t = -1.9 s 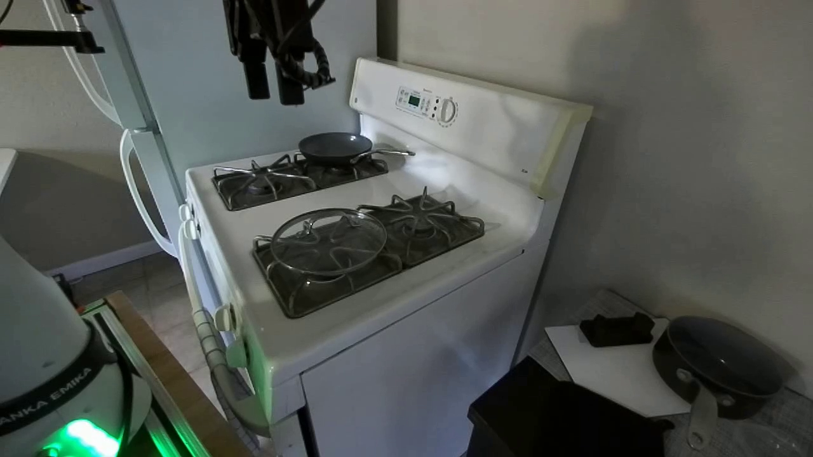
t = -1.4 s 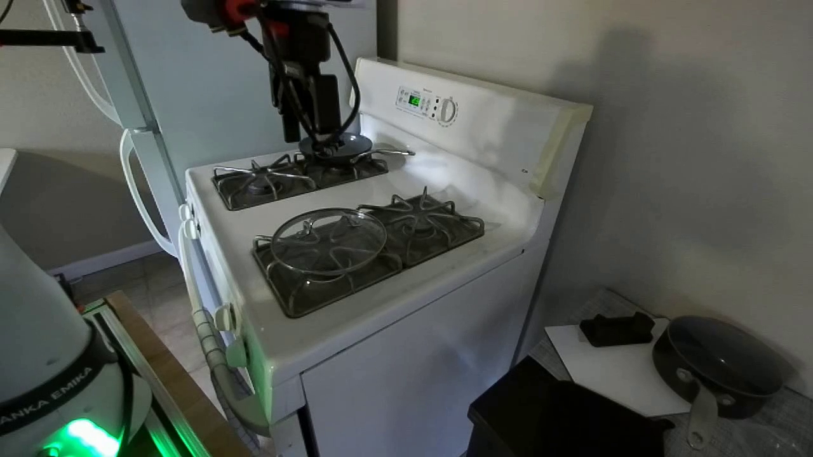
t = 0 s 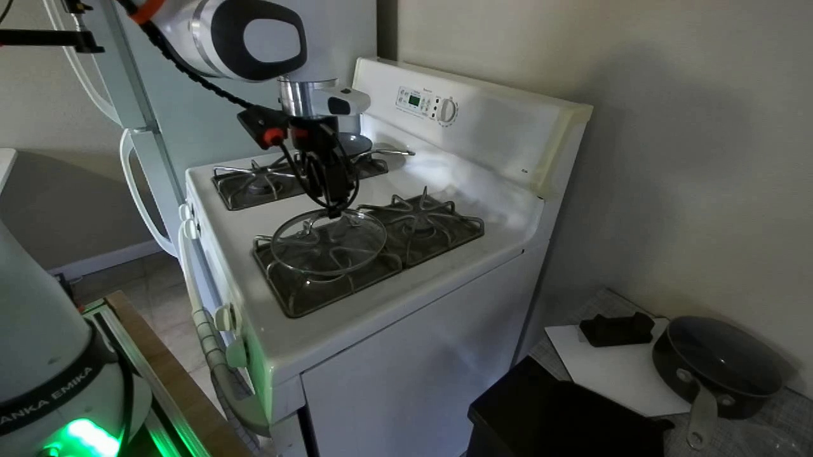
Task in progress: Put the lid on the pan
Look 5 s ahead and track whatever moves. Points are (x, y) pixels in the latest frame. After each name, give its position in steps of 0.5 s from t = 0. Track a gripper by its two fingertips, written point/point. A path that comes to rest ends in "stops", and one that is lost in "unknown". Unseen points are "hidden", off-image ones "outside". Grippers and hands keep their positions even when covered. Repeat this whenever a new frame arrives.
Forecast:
glass lid with knob: (329, 240) (329, 240) (329, 240) (329, 240) (328, 239) (327, 236) (325, 220) (324, 202) (318, 159) (318, 159) (321, 145)
gripper: (336, 217)/(319, 199) (340, 225)/(325, 209) (341, 228)/(330, 216) (340, 231)/(328, 217) (335, 228)/(332, 225) (333, 227)/(333, 227) (336, 216)/(336, 216) (333, 193)/(333, 193) (327, 150)/(327, 150) (327, 151)/(327, 151) (332, 136)/(332, 136)

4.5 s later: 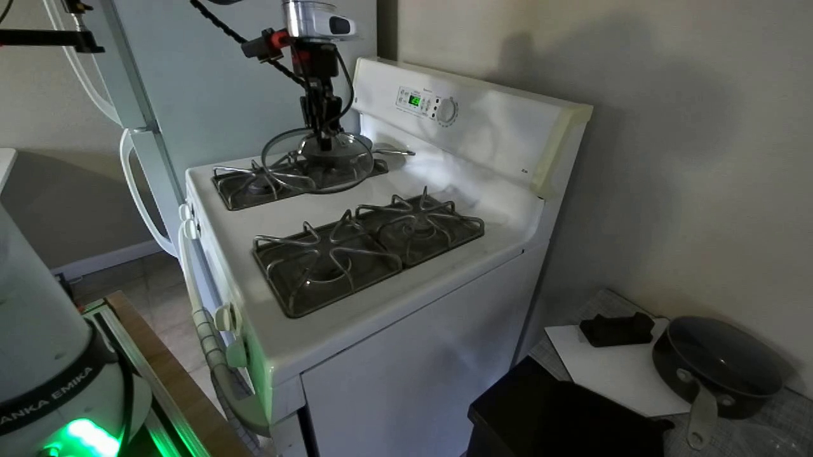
glass lid with knob: (318, 160) (321, 146) (320, 127) (320, 119) (320, 120) (321, 122) (322, 126) (325, 126) (329, 127) stops
gripper: (327, 151)/(327, 151) (331, 138)/(331, 138) (330, 117)/(330, 117) (332, 107)/(332, 107) (330, 112)/(330, 112) (331, 112)/(331, 112) (332, 117)/(332, 117) (335, 116)/(335, 116) (339, 119)/(339, 119) (342, 122)/(342, 122) (343, 124)/(343, 124)

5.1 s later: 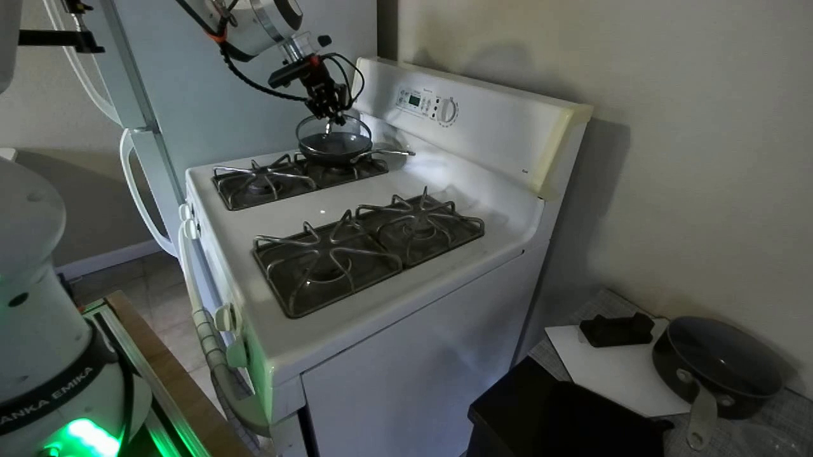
gripper: (343, 125)/(343, 125) (343, 125)/(343, 125) (345, 125)/(344, 126) (350, 115)/(336, 123) (354, 110)/(330, 122) (352, 116)/(325, 122) (349, 124)/(323, 125) (346, 131)/(331, 132) (341, 131)/(338, 131) stops

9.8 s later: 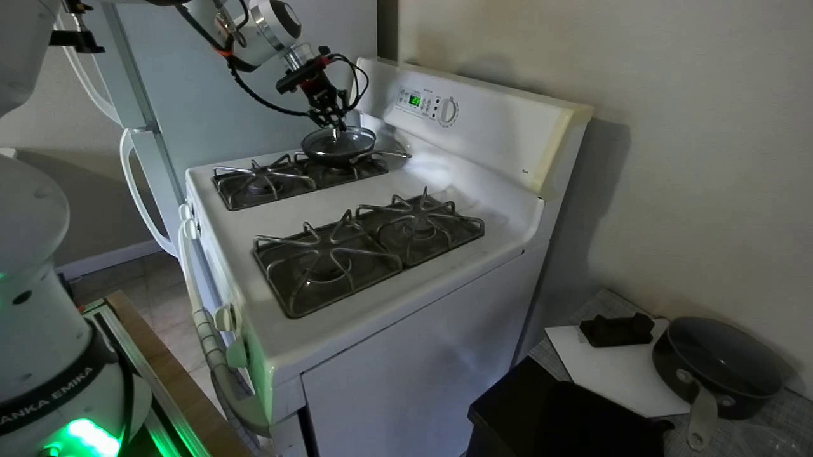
gripper: (346, 131)/(346, 131) (345, 131)/(345, 131) (344, 132)/(343, 132) (343, 132)/(343, 132) (342, 133)/(342, 133) (343, 132)/(343, 132) (343, 132)/(342, 133) (351, 125)/(335, 134) (350, 110)/(323, 123) (338, 78)/(308, 86) (333, 55)/(301, 61)

